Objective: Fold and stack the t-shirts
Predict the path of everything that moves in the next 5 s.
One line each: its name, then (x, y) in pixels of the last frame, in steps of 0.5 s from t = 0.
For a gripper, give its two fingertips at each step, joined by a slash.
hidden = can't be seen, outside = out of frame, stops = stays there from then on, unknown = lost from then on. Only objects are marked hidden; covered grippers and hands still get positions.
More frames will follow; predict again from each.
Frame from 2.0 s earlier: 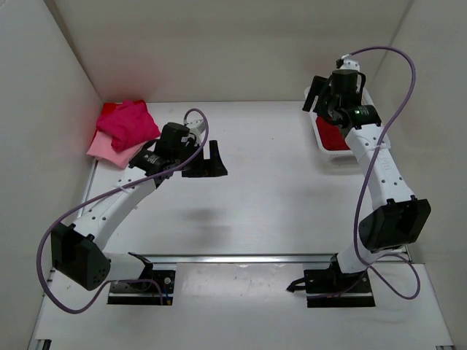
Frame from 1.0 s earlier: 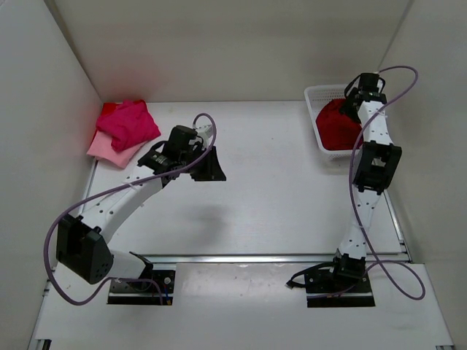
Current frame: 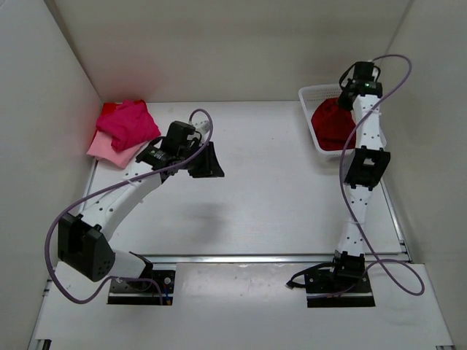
dark red t-shirt: (340, 126) (338, 115) (310, 124) (252, 169) (247, 194) (247, 194) (247, 194) (243, 193) (234, 190) stops
robot's left gripper: (218, 175)/(224, 174) (216, 163)/(228, 162) (192, 158)/(211, 154) (182, 155)/(201, 152) (192, 168)/(207, 167) (189, 172)/(191, 172) (182, 155)/(186, 154) (182, 100)/(189, 97) (168, 115)/(177, 112) (157, 97)/(170, 91) (167, 108)/(182, 101)
robot's right gripper: (341, 107)/(343, 107) (376, 26)/(378, 27) (350, 7)/(352, 6) (266, 71)/(269, 71) (298, 114)/(301, 114) (251, 194)/(253, 193) (240, 239)/(247, 234) (204, 214)/(206, 213) (225, 128)/(230, 128) (188, 163)/(192, 161) (186, 176)/(196, 170)

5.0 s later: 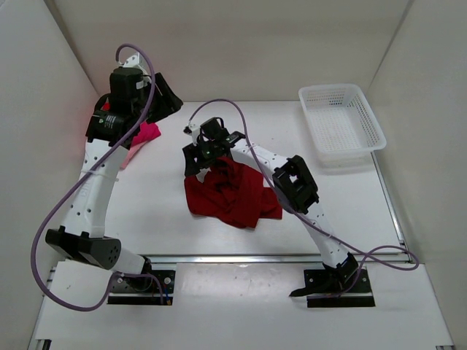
dark red t-shirt: (234, 190) (239, 174) (247, 155) (267, 126) (273, 139) (281, 141) (283, 142) (284, 143) (278, 139) (257, 126) (238, 113)
robot's left gripper: (167, 108)/(182, 101) (169, 101)/(187, 93) (171, 100)/(190, 91) (191, 148)/(212, 145) (195, 172)/(216, 175) (211, 177)/(230, 186) (224, 169)/(241, 176) (221, 174)/(237, 184) (234, 173)/(234, 173) (187, 143)/(187, 143) (133, 75)/(133, 75)
robot's right gripper: (186, 176)/(196, 170) (187, 184)/(188, 183) (261, 79)/(263, 79) (259, 45)/(261, 44) (278, 64)/(280, 64) (298, 65)/(300, 65) (299, 73)/(300, 73) (301, 75)/(302, 75) (300, 78)/(302, 78) (308, 41)/(310, 40) (356, 11)/(359, 10)

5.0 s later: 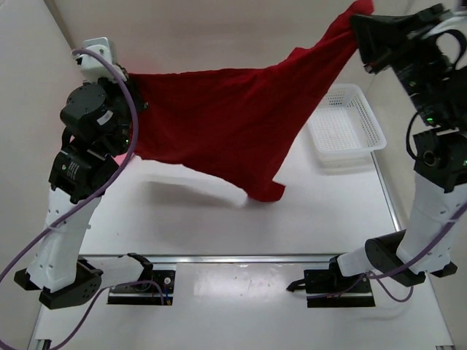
dark red t-shirt: (237, 113) (258, 142) (240, 169) (242, 171) (242, 171) (242, 171) (241, 171) (237, 169) (234, 158) stops
robot's left gripper: (135, 75)/(135, 75) (152, 116)/(152, 116) (165, 106)/(166, 106) (166, 130)/(168, 130) (171, 188)/(185, 185) (187, 188)/(197, 185) (195, 185)/(195, 185) (186, 171)/(186, 171) (203, 141)/(220, 140) (174, 142)/(174, 142) (174, 178)/(181, 177)
robot's right gripper: (352, 14)/(355, 13) (293, 35)/(294, 35) (277, 83)/(282, 84) (288, 71)/(290, 71) (266, 192)/(276, 188) (281, 242)/(294, 243) (283, 254)/(293, 256) (283, 252)/(284, 252) (275, 230)/(279, 231) (263, 218)/(267, 218) (219, 216)/(229, 214)

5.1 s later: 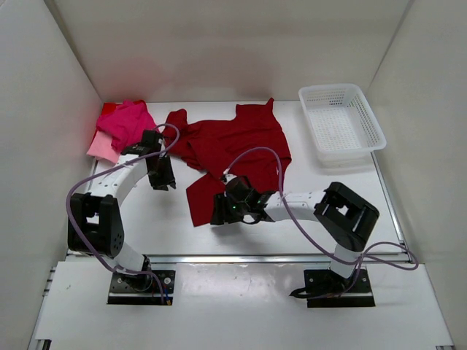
dark red t-shirt: (232, 158) (231, 155) (238, 159) (237, 159) (237, 159) (236, 160) (230, 165) (228, 168) stops
robot's left gripper: (169, 189)/(175, 187) (172, 186)/(181, 183) (188, 179)/(191, 177) (188, 177)/(190, 174) (190, 170)/(192, 167) (180, 176)/(180, 176) (162, 187)/(162, 187) (161, 195)/(161, 195) (161, 177)/(161, 177) (168, 189)/(168, 189) (169, 189)/(169, 189)
robot's right gripper: (212, 221)/(223, 219) (215, 206)/(217, 206) (262, 218)/(267, 219) (263, 217)/(270, 217) (264, 220)/(270, 220) (262, 229)/(272, 229) (251, 237)/(260, 237) (257, 233)/(258, 234) (255, 207)/(264, 207) (247, 245)/(256, 246) (241, 242)/(245, 243)

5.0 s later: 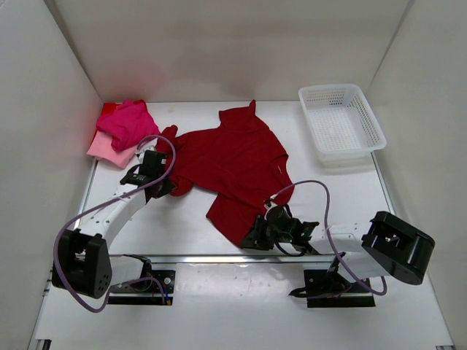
dark red t-shirt: (228, 168) (227, 165) (231, 152) (239, 139) (235, 133) (224, 116) (230, 93) (229, 139) (226, 163) (228, 170) (227, 168)
robot's left gripper: (169, 189)/(169, 189) (168, 189)/(168, 189) (165, 171)/(165, 171) (137, 87)/(137, 87) (144, 98)/(144, 98) (134, 60)/(134, 60) (125, 62)/(125, 62) (154, 179)/(154, 179) (145, 197)/(145, 197) (144, 207)/(144, 207) (148, 186)/(148, 186)
robot's right gripper: (240, 242)/(245, 244) (245, 238)/(247, 238) (278, 160)/(279, 160) (319, 58)/(322, 57) (314, 58)/(316, 57) (298, 35)/(300, 35) (329, 18)/(331, 19) (296, 191)/(298, 191) (306, 215)/(307, 215) (313, 228)/(315, 229) (320, 178)/(321, 179)

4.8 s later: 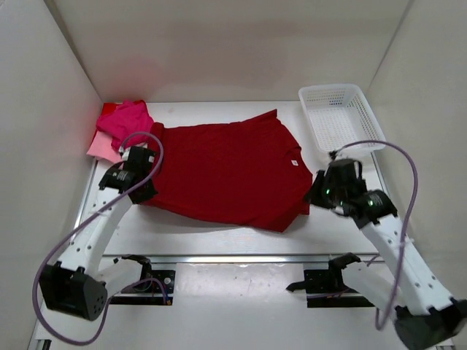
dark red t-shirt: (228, 171) (227, 163) (226, 160) (224, 159) (223, 159) (223, 159) (223, 159) (223, 159) (223, 159) (221, 161) (220, 162)
robot's left gripper: (146, 197)/(146, 197) (150, 170)/(150, 170) (148, 172)/(148, 172) (148, 174)/(148, 174) (139, 172)/(150, 167) (136, 186)/(145, 182) (141, 188)/(150, 184) (138, 195)/(150, 191) (145, 193)/(145, 193) (142, 197)/(142, 197) (143, 203)/(143, 203)
robot's right gripper: (306, 197)/(308, 198) (310, 157)/(312, 157) (299, 147)/(301, 148) (290, 130)/(291, 130) (284, 132)/(289, 132) (291, 135)/(293, 135) (283, 176)/(285, 176) (290, 183)/(295, 184) (295, 185)/(303, 187) (300, 183)/(309, 187) (303, 182)/(305, 184)

